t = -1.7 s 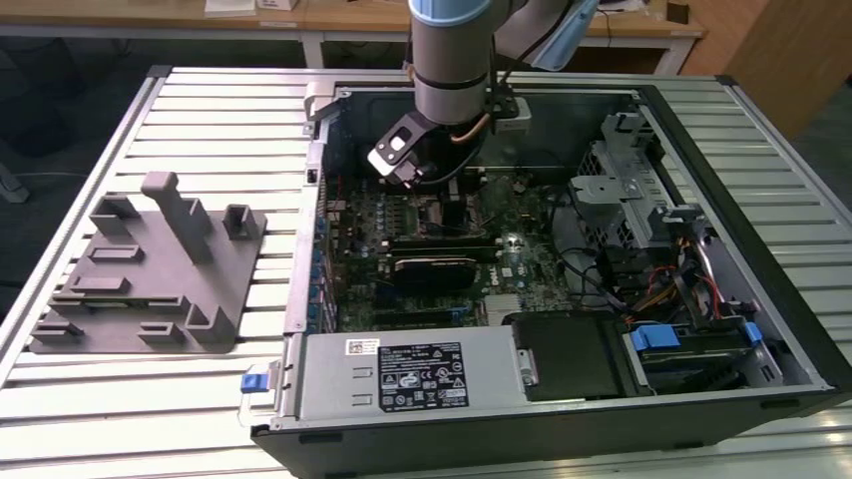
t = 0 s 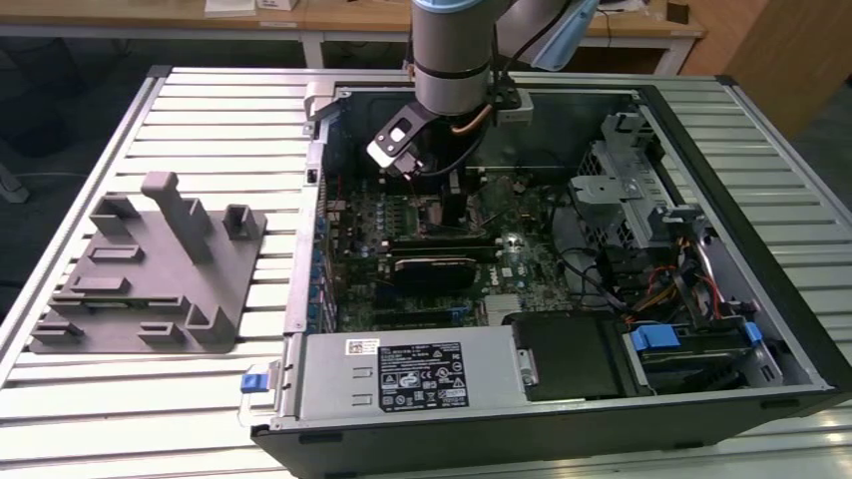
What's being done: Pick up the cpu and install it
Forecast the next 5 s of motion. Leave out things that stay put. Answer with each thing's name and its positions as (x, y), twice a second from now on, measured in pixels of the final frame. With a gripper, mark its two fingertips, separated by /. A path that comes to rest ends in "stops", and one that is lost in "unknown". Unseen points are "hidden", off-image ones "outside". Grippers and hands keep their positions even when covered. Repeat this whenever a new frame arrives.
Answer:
gripper: (449, 225)/(446, 198) (448, 222)/(446, 203) (448, 217)/(447, 209) (447, 213)/(447, 213) (447, 213)/(447, 213) (447, 214)/(447, 213) (447, 214)/(447, 214) (447, 213)/(447, 213) (448, 208)/(448, 208) (449, 200)/(449, 200) (450, 193)/(450, 193)

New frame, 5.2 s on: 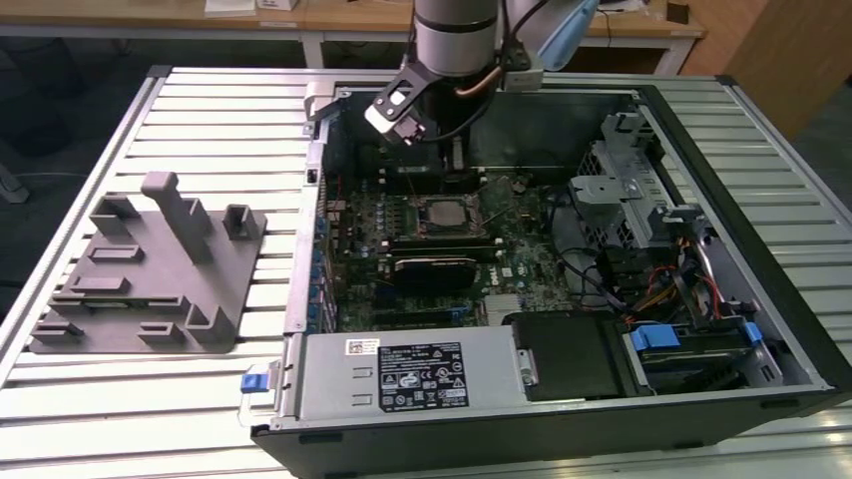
gripper: (450, 190)/(450, 190) (451, 185)/(451, 184) (451, 184)/(451, 184) (451, 184)/(451, 184) (451, 184)/(451, 184) (456, 184)/(456, 184) (465, 184)/(465, 184) (475, 184)/(475, 184) (484, 184)/(484, 184) (492, 184)/(492, 183) (501, 184)/(501, 183)

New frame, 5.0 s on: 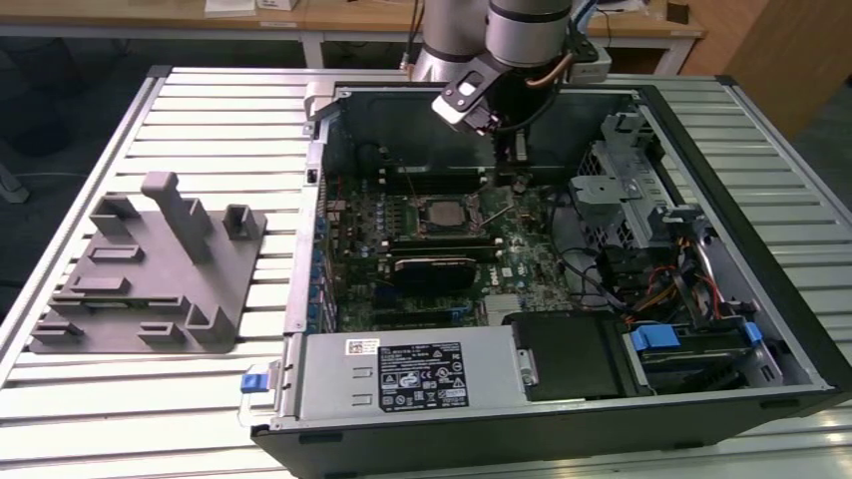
gripper: (501, 184)/(501, 183) (511, 183)/(511, 183) (519, 183)/(519, 183) (523, 184)/(523, 184) (526, 186)/(526, 186) (525, 189)/(525, 189) (523, 193)/(523, 193) (522, 194)/(522, 194) (521, 194)/(521, 194) (514, 194)/(513, 194) (501, 194)/(501, 194)

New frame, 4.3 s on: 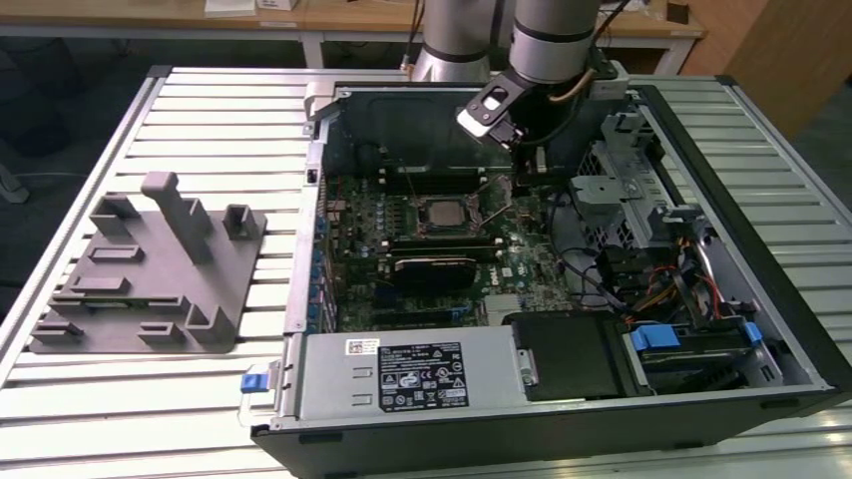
metal CPU socket retention frame: (490, 201) (486, 200) (482, 200) (478, 199) (473, 198) (467, 202) (459, 206) (452, 210) stops
gripper: (518, 194)/(518, 194) (506, 194)/(506, 194) (494, 194)/(494, 194) (487, 194)/(487, 194) (486, 194)/(486, 194) (483, 194)/(482, 194) (482, 194)/(482, 194) (478, 195)/(478, 194) (476, 195)/(476, 195) (469, 196)/(469, 195) (462, 198)/(462, 197)

